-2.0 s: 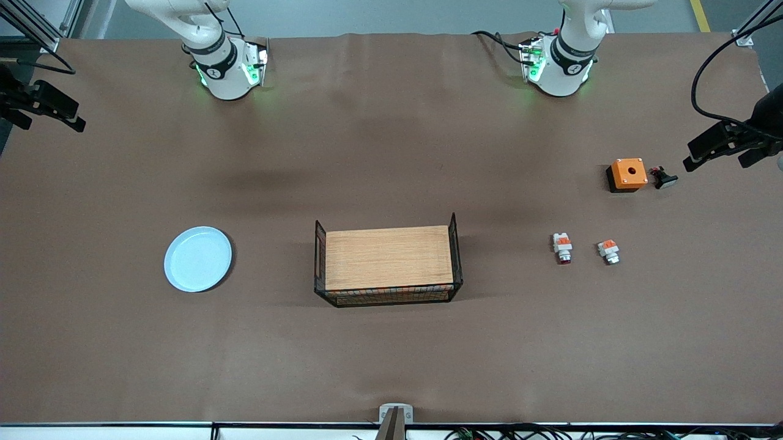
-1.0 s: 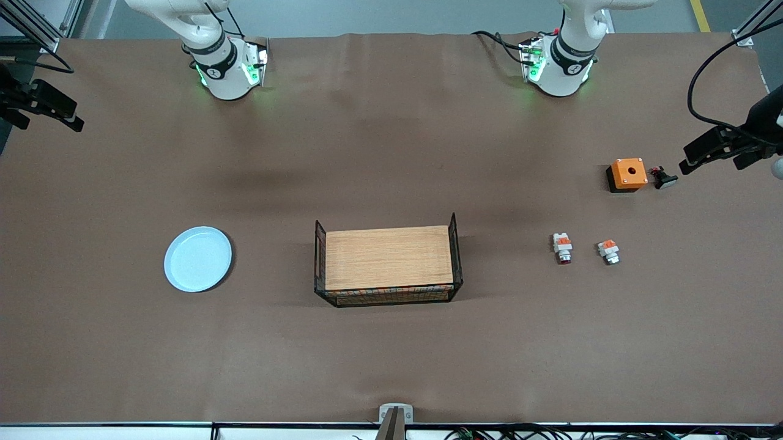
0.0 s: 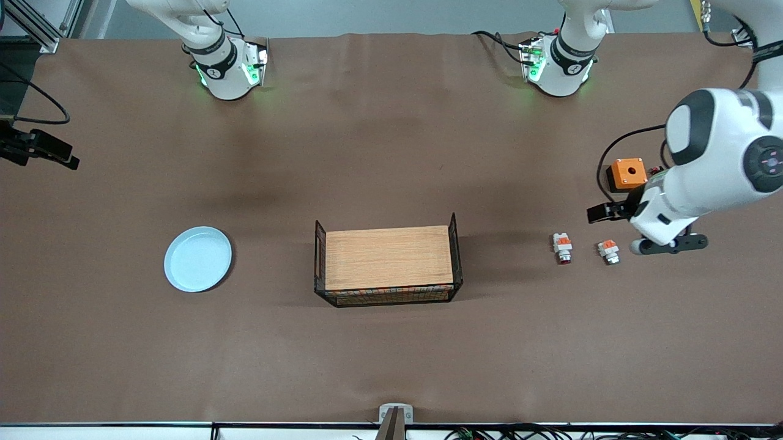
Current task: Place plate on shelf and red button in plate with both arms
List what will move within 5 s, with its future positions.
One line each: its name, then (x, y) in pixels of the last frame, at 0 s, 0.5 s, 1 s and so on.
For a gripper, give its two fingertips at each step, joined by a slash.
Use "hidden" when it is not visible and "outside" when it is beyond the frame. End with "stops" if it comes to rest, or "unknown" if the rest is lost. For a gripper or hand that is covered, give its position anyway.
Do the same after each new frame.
light blue plate: (198, 259) (198, 259) (198, 259) (198, 259) (198, 259) (198, 259) (198, 259) (202, 259) (205, 261) (199, 256) (191, 238)
red push button: (562, 247) (562, 247) (562, 247) (562, 247) (562, 247) (561, 247) (561, 248) (560, 249) (565, 252) (573, 256) (581, 258)
robot's left gripper: (591, 219)/(628, 215) (567, 240)/(601, 236) (555, 252)/(587, 248) (548, 254)/(578, 250) (545, 252)/(575, 248) (545, 250)/(574, 246) (551, 250)/(567, 248) (553, 250)/(566, 248) (557, 254)/(570, 252) (564, 259)/(578, 257) (571, 260)/(585, 258)
robot's right gripper: (29, 161)/(76, 165) (59, 192)/(102, 195) (87, 235)/(126, 238) (111, 259)/(144, 260) (129, 265)/(160, 267) (144, 262)/(172, 264) (153, 260)/(178, 262) (167, 259)/(179, 260) (176, 259)/(176, 259) (165, 250)/(166, 250) (152, 220)/(153, 220)

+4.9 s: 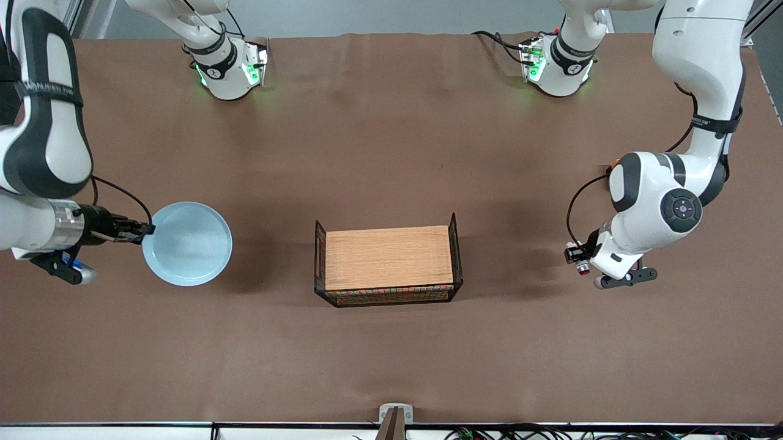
light blue plate: (187, 243) (203, 221) (264, 198) (318, 196) (358, 202) (372, 223) (373, 239) (377, 247) stops
red push button: (579, 258) (590, 257) (614, 248) (620, 243) (621, 241) (616, 241) (614, 241) stops
robot's left gripper: (569, 260)/(583, 257) (580, 258)/(594, 255) (602, 250)/(618, 247) (609, 245)/(626, 240) (609, 243)/(625, 238) (605, 244)/(621, 239) stops
robot's right gripper: (151, 229)/(152, 229) (170, 192)/(171, 193) (238, 159)/(239, 161) (309, 148)/(310, 150) (352, 159)/(352, 160) (375, 182)/(374, 183) (378, 199)/(378, 200) (383, 211)/(383, 212) (386, 213)/(386, 214) (387, 207)/(385, 222) (381, 194)/(377, 229)

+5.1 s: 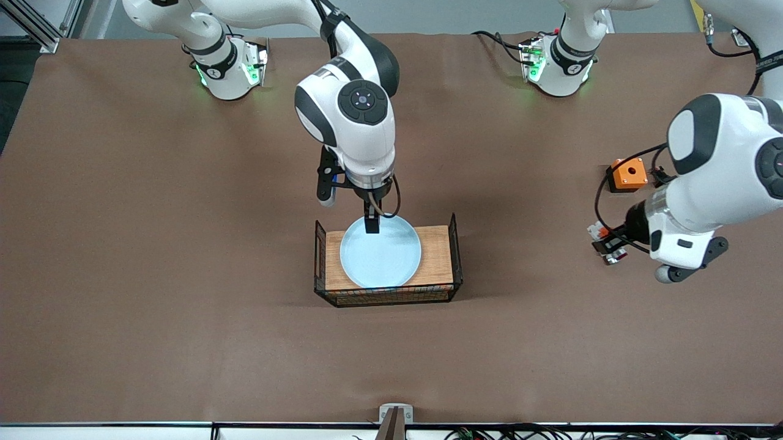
red push button: (606, 240) (553, 226) (487, 218) (430, 226) (403, 235) (393, 246) (387, 251) stops
robot's left gripper: (597, 246)/(611, 238) (542, 234)/(554, 222) (480, 228)/(489, 212) (426, 237)/(430, 220) (397, 244)/(400, 228) (385, 259)/(387, 244) (382, 262)/(384, 248) (379, 263)/(382, 246) (382, 276)/(386, 241) (447, 274)/(452, 234) (502, 238)/(523, 207)
robot's right gripper: (376, 192)/(375, 228) (340, 189)/(352, 227) (234, 187)/(263, 220) (139, 191)/(178, 212) (84, 192)/(129, 203) (53, 198)/(101, 200) (48, 199)/(97, 201) (62, 199)/(111, 201) (51, 198)/(99, 201) (47, 189)/(95, 191) (23, 156)/(76, 158)

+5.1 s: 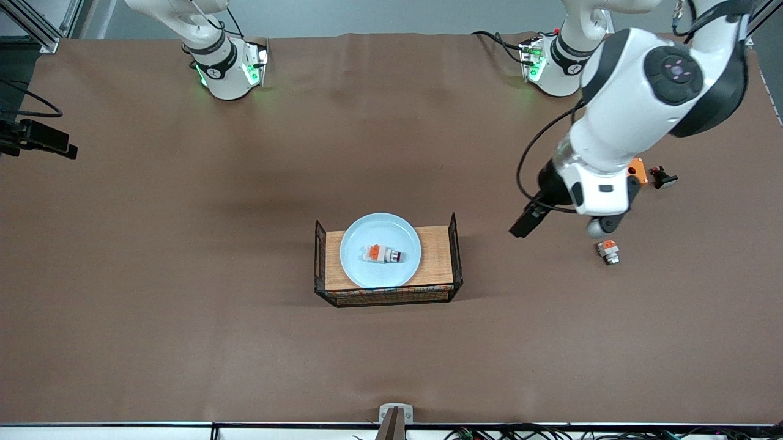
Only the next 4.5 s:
robot's left gripper: (514, 233)/(536, 203) (594, 203)/(627, 185) (643, 191)/(683, 183) (667, 195)/(710, 188) (666, 202)/(712, 197) (675, 206)/(722, 201) (682, 205)/(731, 199) (685, 203)/(734, 197) (691, 193)/(742, 187) (688, 187)/(739, 182)
robot's right gripper: (22, 152)/(75, 154) (28, 141)/(79, 143) (32, 127)/(83, 128) stops

